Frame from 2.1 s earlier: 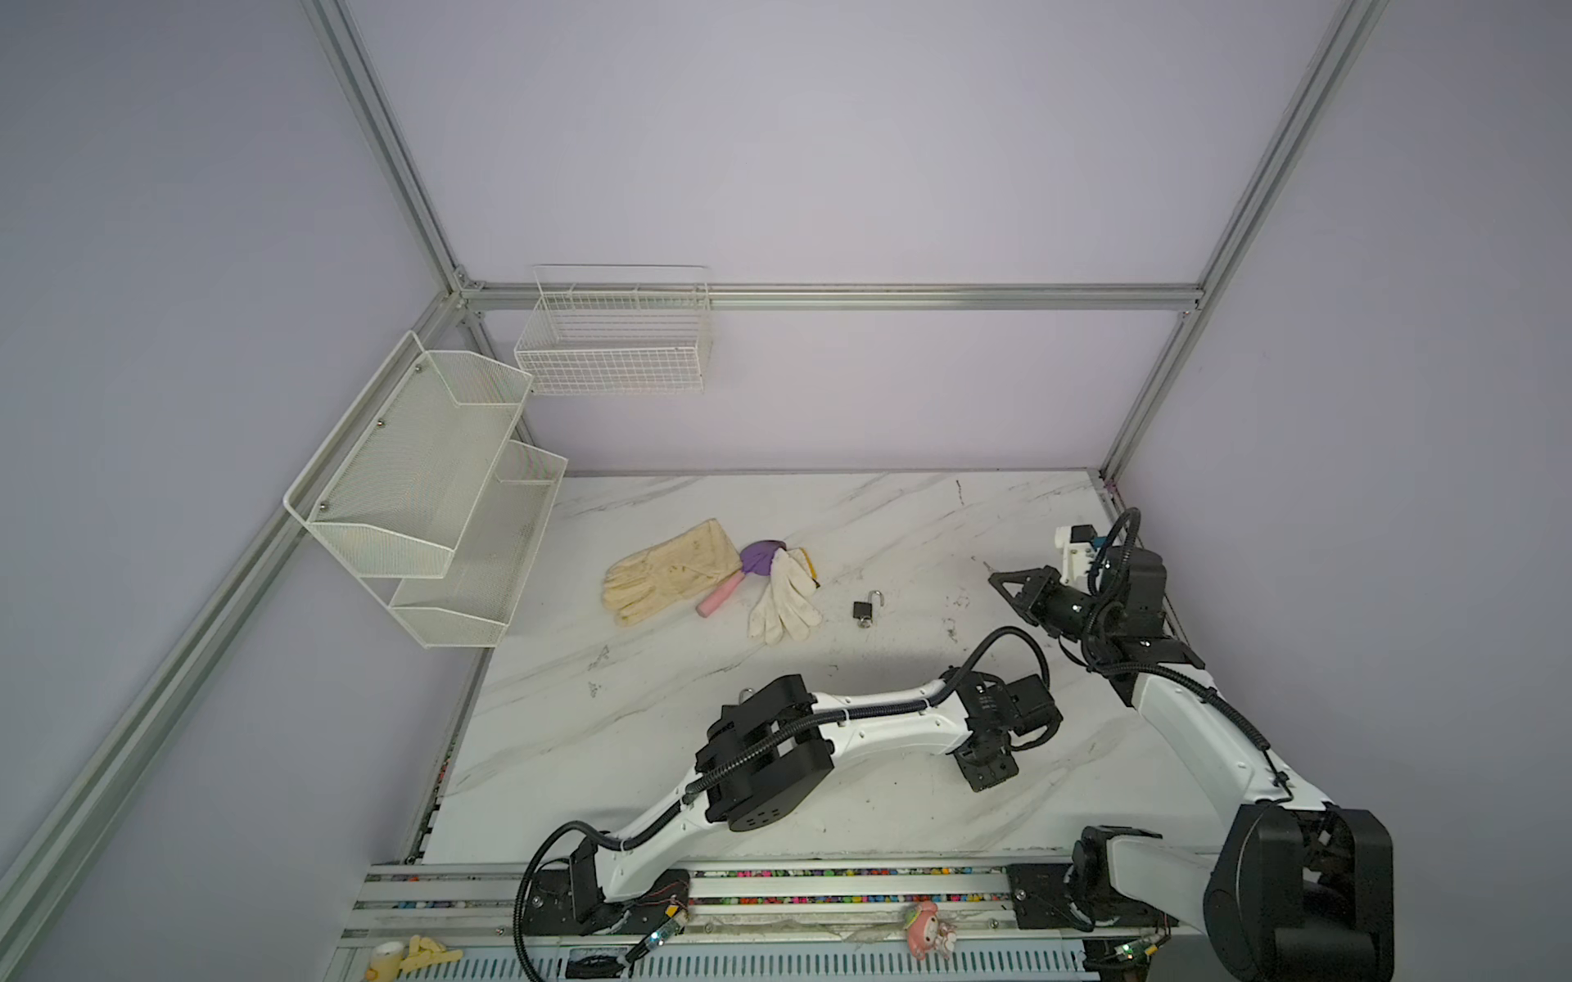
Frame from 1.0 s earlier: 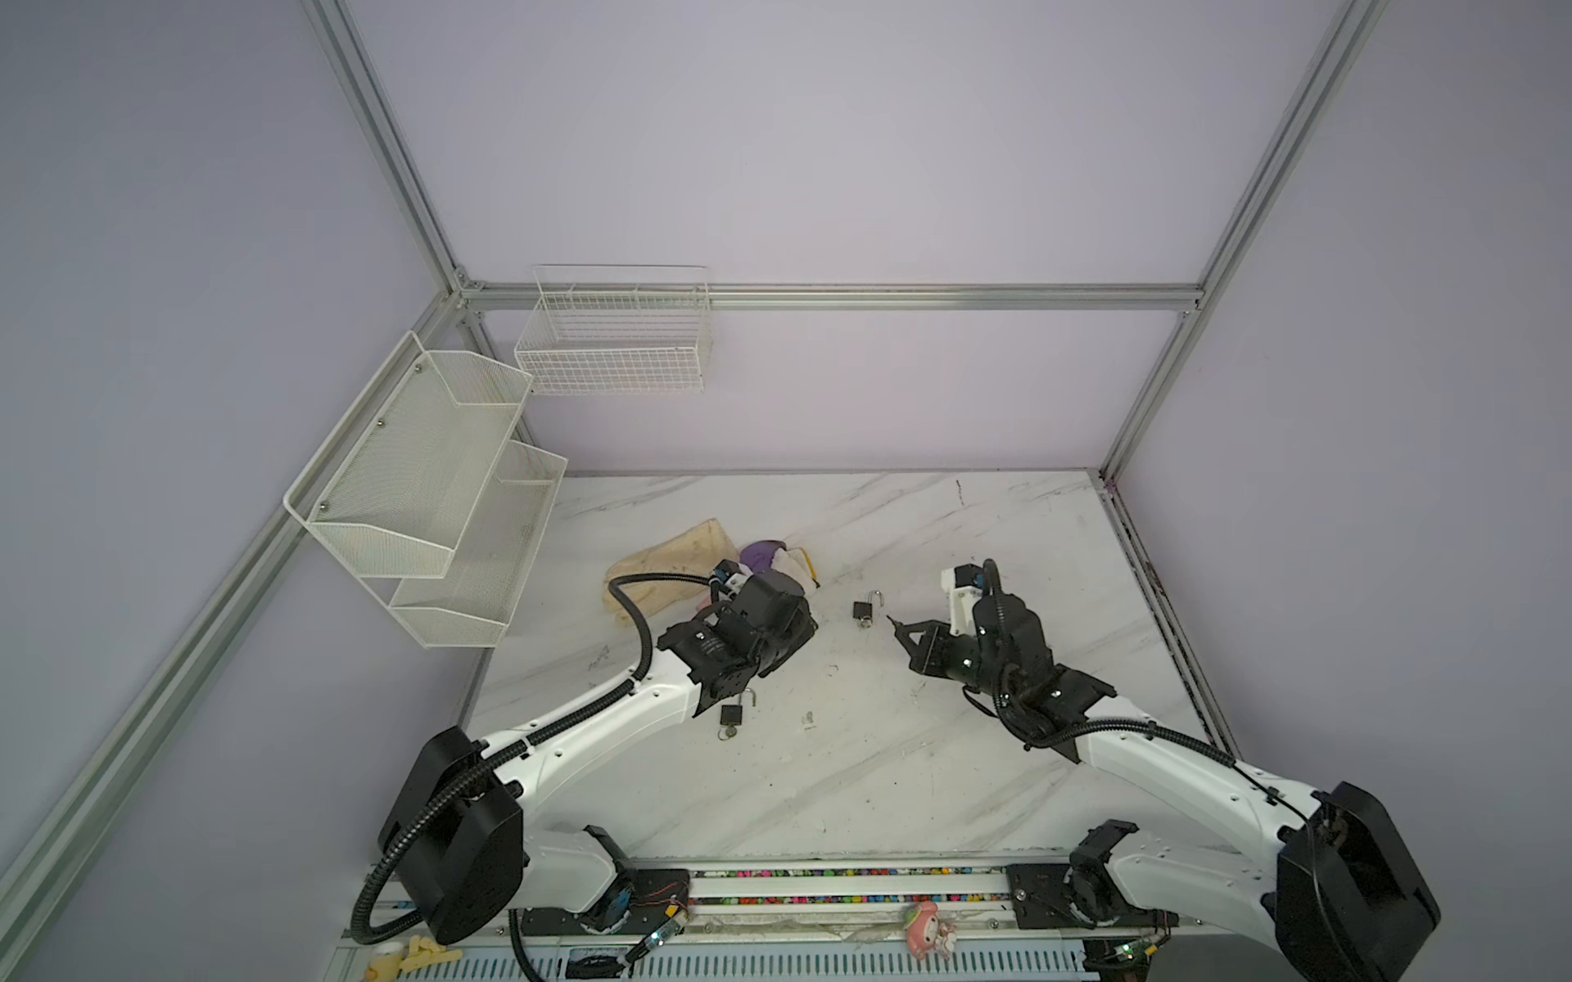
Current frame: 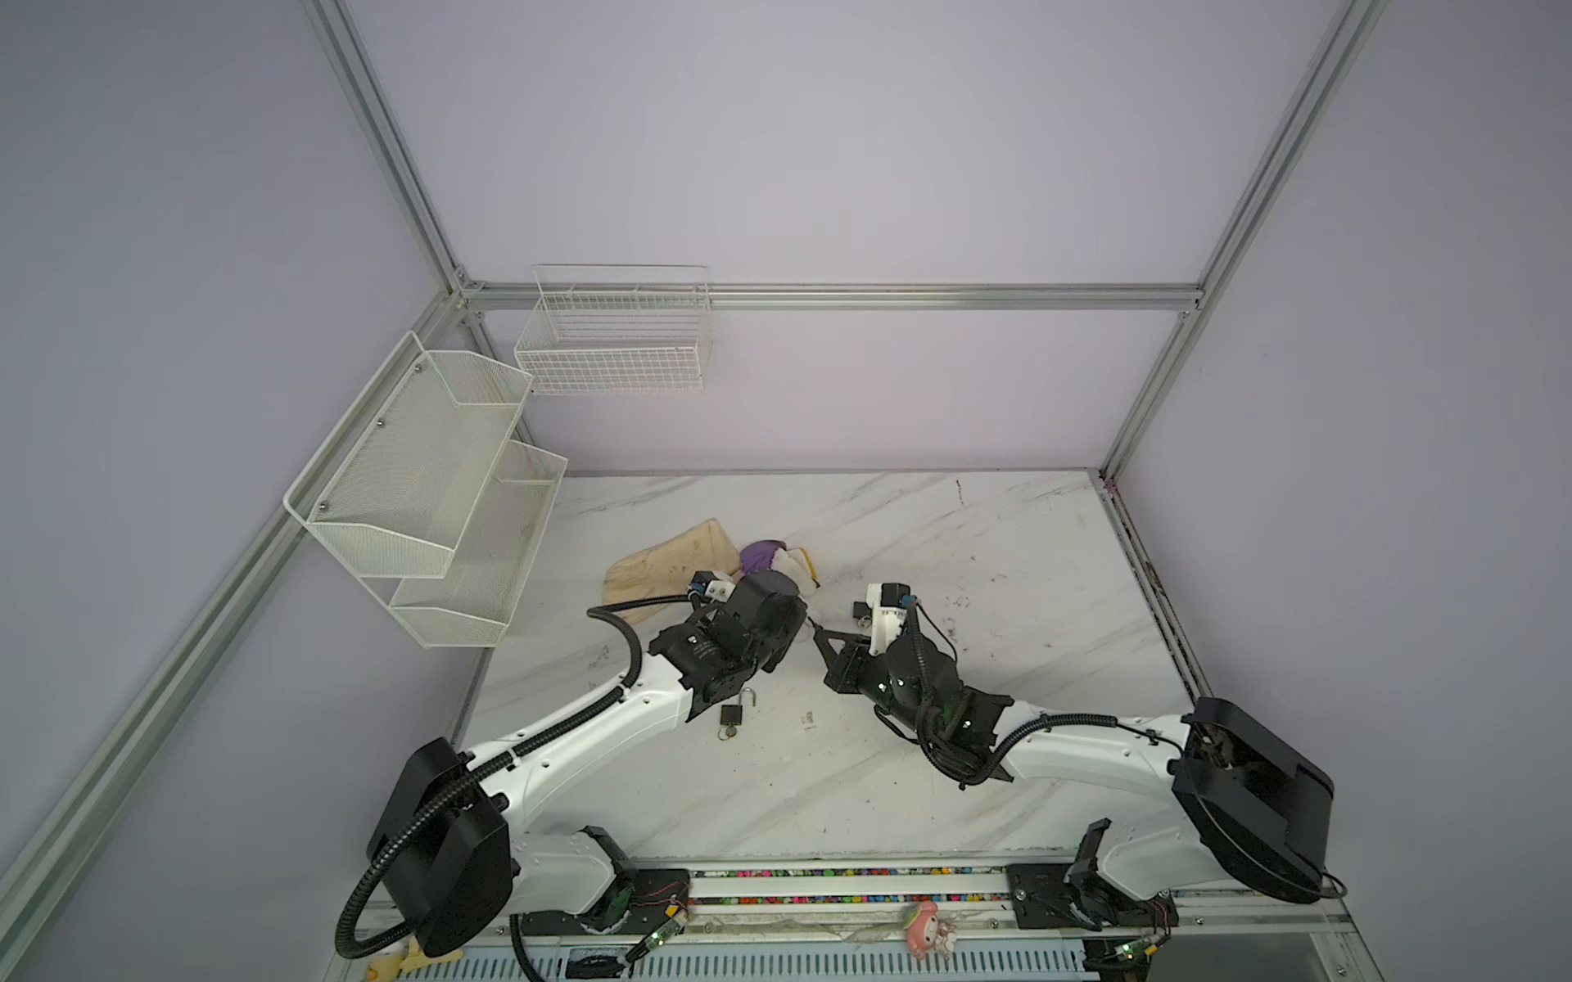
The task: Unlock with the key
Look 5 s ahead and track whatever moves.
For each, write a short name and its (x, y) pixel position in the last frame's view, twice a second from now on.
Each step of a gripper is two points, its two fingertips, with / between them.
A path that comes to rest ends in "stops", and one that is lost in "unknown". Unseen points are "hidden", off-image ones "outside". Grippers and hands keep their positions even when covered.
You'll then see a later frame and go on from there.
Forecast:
robot's right gripper: (817, 635)/(819, 635) (806, 630)/(808, 630) (805, 631)/(808, 631) (807, 632)/(810, 632) (808, 632)/(810, 632) (808, 631)/(811, 631) (810, 633)/(812, 633) (810, 631)/(812, 631) (808, 628)/(811, 628) (808, 623)/(810, 623) (789, 618)/(792, 618)

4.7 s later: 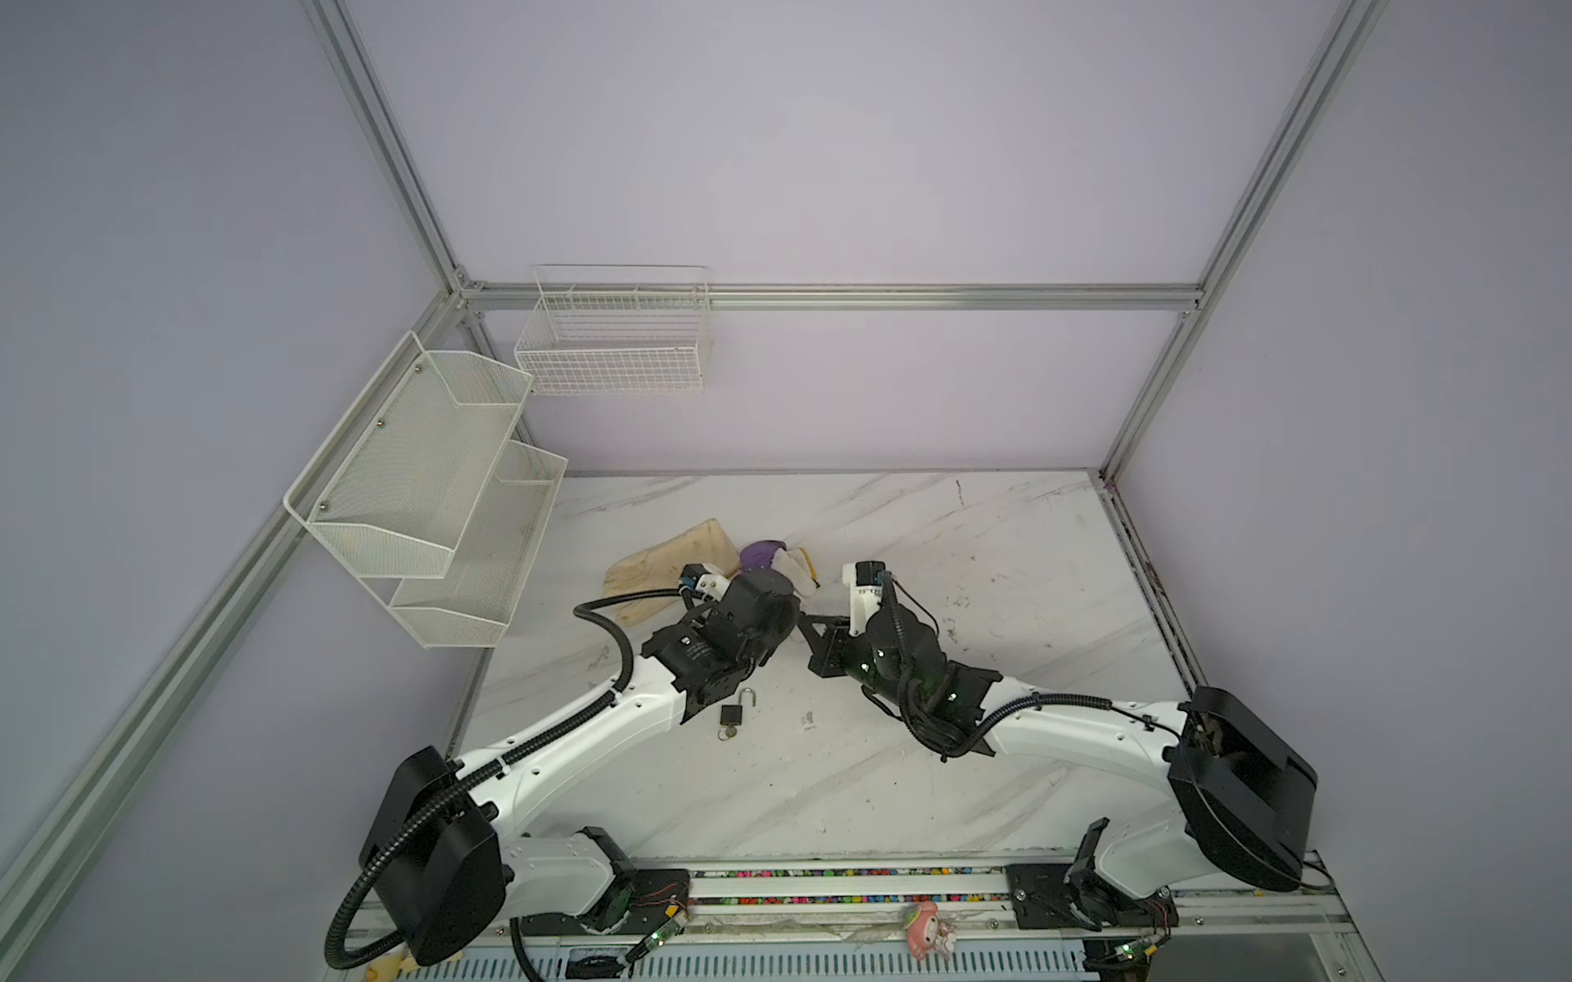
robot's left gripper: (780, 604)/(786, 592) (775, 607)/(782, 596) (777, 593)/(783, 582) (779, 593)/(786, 582) (757, 576)/(768, 571) (791, 619)/(803, 626) (805, 609)/(816, 619) stops
robot's right gripper: (801, 618)/(804, 618) (787, 618)/(789, 618) (791, 604)/(792, 606) (801, 600)/(807, 606) (834, 598)/(865, 605) (836, 579)/(878, 574) (807, 595)/(853, 579) (811, 592)/(859, 574) (808, 593)/(856, 571) (819, 597)/(868, 575) (828, 603)/(877, 582)

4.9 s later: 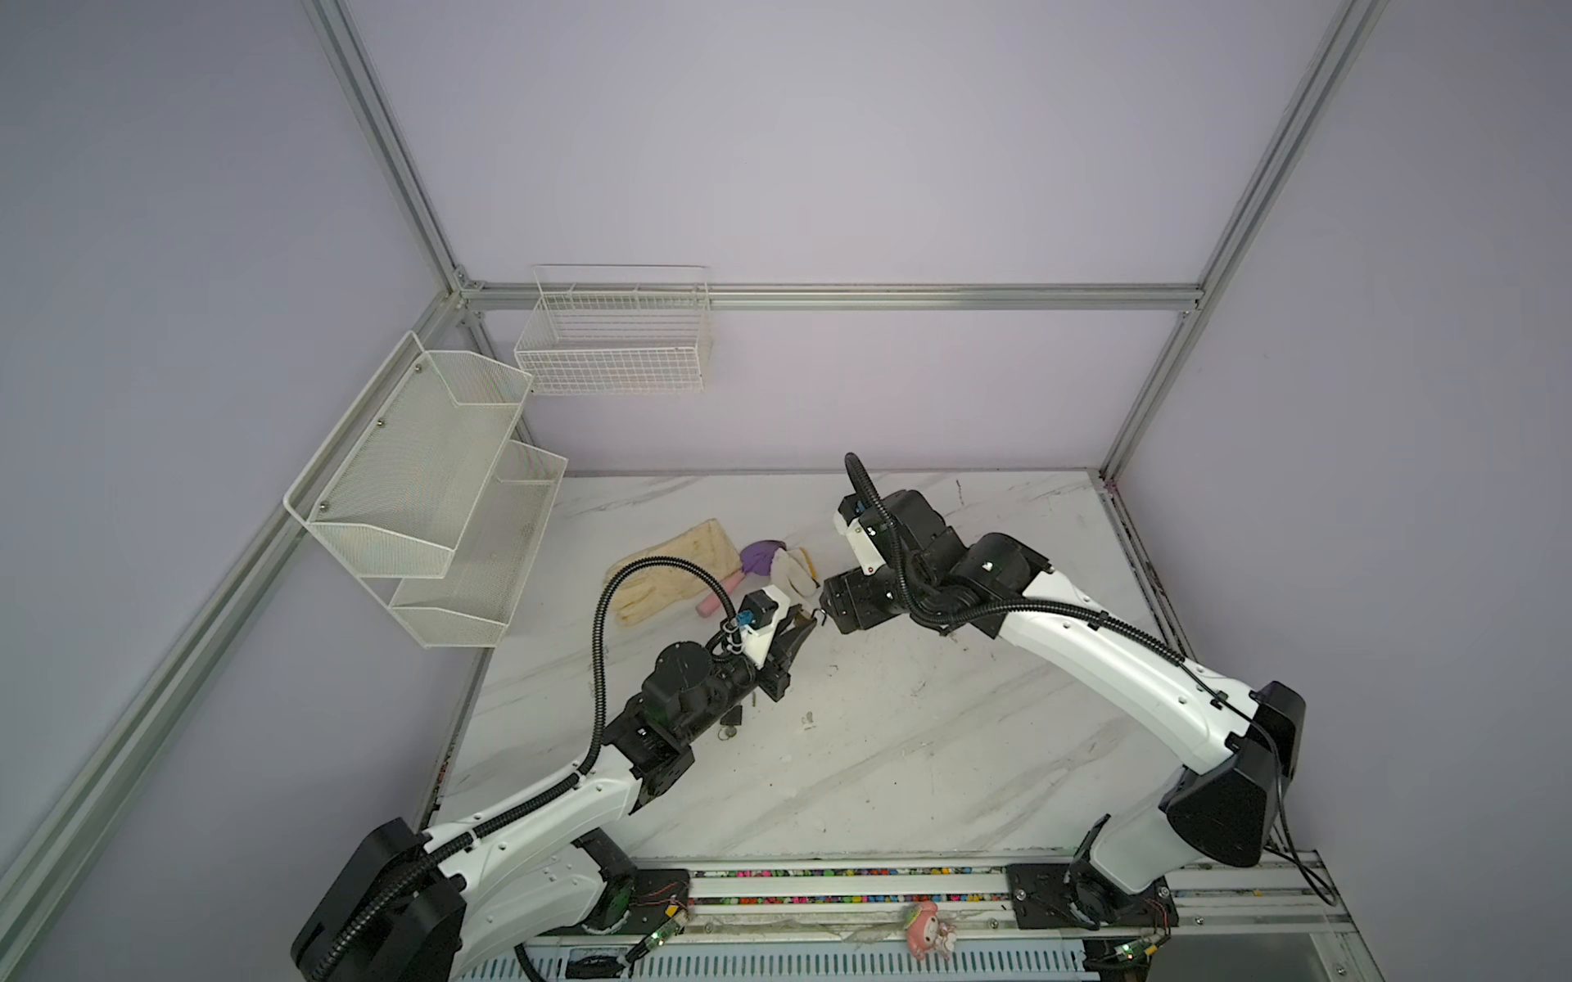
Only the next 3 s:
brass padlock: (808, 614) hidden hidden hidden (813, 685) stops
robot's left gripper: (802, 609)/(813, 619) (811, 611)/(822, 617) (837, 654)/(850, 655) (808, 681)/(821, 682) (796, 679)/(830, 679) (681, 560)/(748, 544) (560, 632)/(623, 612)
robot's right gripper: (823, 603)/(870, 582) (875, 564)/(935, 554) (926, 553)/(986, 563) (926, 565)/(981, 576) (925, 562)/(981, 573) (1007, 537)/(1065, 563) (1043, 564)/(1099, 589)

